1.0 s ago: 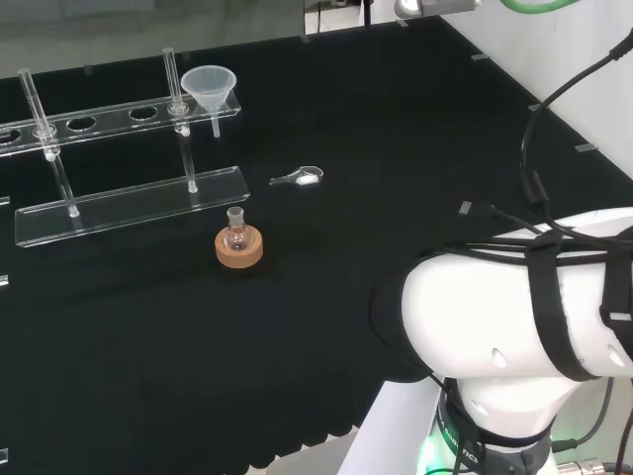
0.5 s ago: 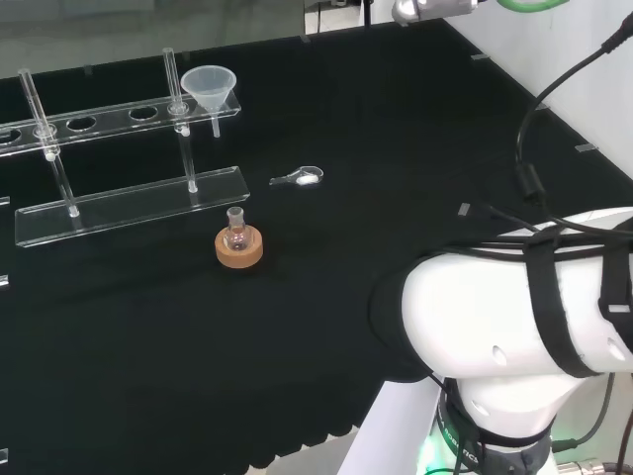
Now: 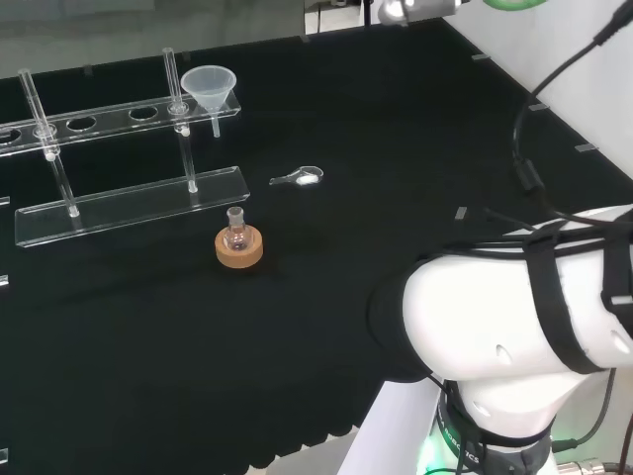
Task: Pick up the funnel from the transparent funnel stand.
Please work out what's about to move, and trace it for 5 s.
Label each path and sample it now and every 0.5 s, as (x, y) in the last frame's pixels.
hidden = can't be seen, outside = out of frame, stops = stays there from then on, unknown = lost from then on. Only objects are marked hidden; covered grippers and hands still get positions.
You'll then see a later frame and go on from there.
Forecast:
robot's hand: outside outside outside outside (212, 10) (197, 32) (182, 50) (179, 56) (176, 68) (175, 76) (177, 79)

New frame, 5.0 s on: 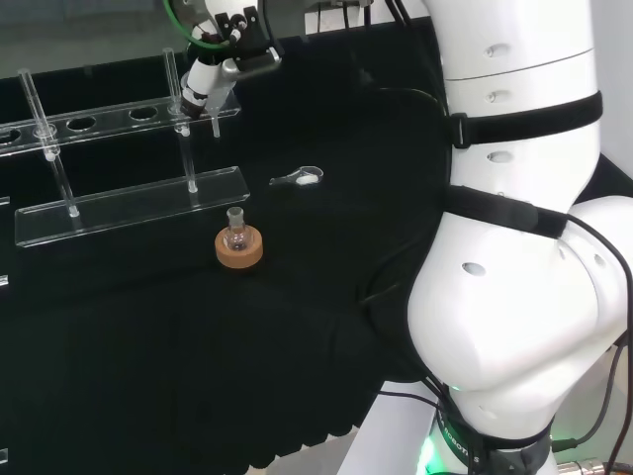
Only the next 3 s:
translucent plastic funnel: (210, 91) (210, 91) (209, 89) (206, 73) (204, 57) (208, 51) (214, 48)
robot's hand: (177, 79) (176, 84) (188, 85) (193, 81) (188, 59) (188, 39) (199, 45)

